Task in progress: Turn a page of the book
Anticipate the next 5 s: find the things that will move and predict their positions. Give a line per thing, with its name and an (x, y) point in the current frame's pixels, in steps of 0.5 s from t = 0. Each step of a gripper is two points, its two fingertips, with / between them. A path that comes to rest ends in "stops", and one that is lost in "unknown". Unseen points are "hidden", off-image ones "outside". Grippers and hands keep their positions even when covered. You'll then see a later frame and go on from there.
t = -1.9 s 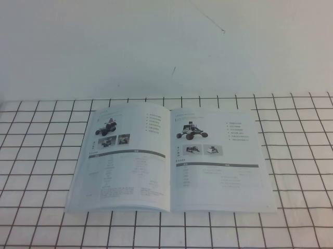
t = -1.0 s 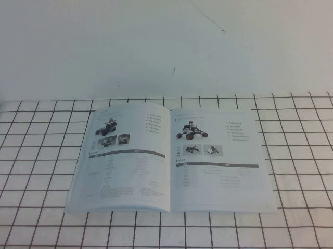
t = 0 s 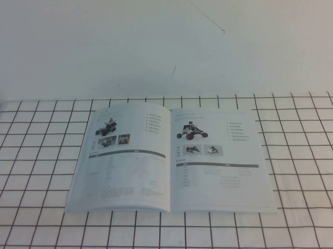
robot's left gripper: outside outside outside outside (80, 127)/(80, 127) (147, 131)/(147, 131) (158, 149)/(158, 149) (155, 163)/(155, 163) stops
robot's right gripper: outside outside outside outside outside (323, 147)/(323, 147) (286, 153)/(291, 151) (268, 161)/(281, 158) (252, 153)/(265, 152) (250, 162)/(262, 161) (246, 161)/(258, 161)

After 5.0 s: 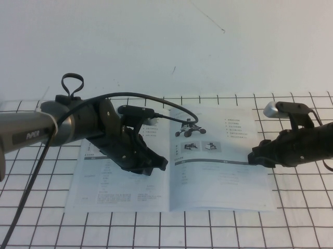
open book: (171, 159) (167, 158) (165, 158) stops
printed book page: (215, 158) (211, 153) (209, 155) (210, 157) (210, 157) (210, 157) (210, 157) (210, 157) (210, 157) (208, 152) (204, 143)
robot's right gripper: (246, 161)/(258, 161) (242, 159)/(253, 159) (244, 145)/(255, 145) (242, 150)/(253, 150) (239, 156)/(250, 156) (240, 156)/(251, 156) (240, 156)/(250, 156) (240, 156)/(251, 155) (240, 158)/(250, 157) (234, 153)/(243, 153) (229, 135)/(239, 134)

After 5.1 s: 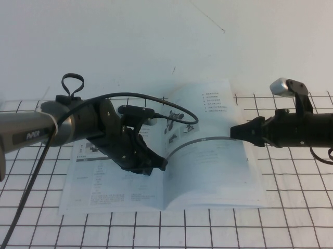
printed book page: (203, 142) (199, 136) (197, 136) (196, 134) (196, 133) (194, 129) (188, 120) (184, 112) (178, 108) (132, 128) (117, 148)
robot's left gripper: (155, 163)/(155, 163) (158, 152)/(158, 152) (154, 108)/(154, 108) (245, 131)/(245, 132) (273, 205)/(273, 206) (232, 171)/(232, 171) (221, 166)/(221, 166) (214, 165)/(214, 165) (205, 153)/(205, 153) (140, 158)/(140, 158) (136, 160)/(137, 160)
robot's right gripper: (227, 134)/(236, 134) (220, 133)/(227, 133) (219, 133)/(225, 133) (218, 133)/(224, 133) (218, 130)/(224, 129) (217, 127)/(223, 125) (233, 110)/(239, 108) (229, 148)/(229, 148) (228, 177)/(228, 177) stops

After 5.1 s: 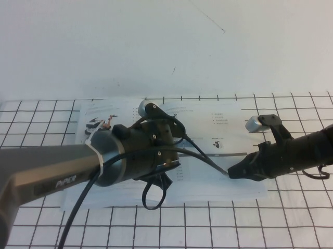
robot's left gripper: (138, 161)/(138, 161) (153, 105)/(153, 105) (104, 105)/(104, 105) (43, 185)/(43, 185) (50, 198)/(50, 198) (50, 197)/(50, 197) outside outside outside outside outside
robot's right gripper: (229, 178)/(229, 178) (231, 156)/(231, 156) (254, 96)/(254, 96) outside outside outside outside stops

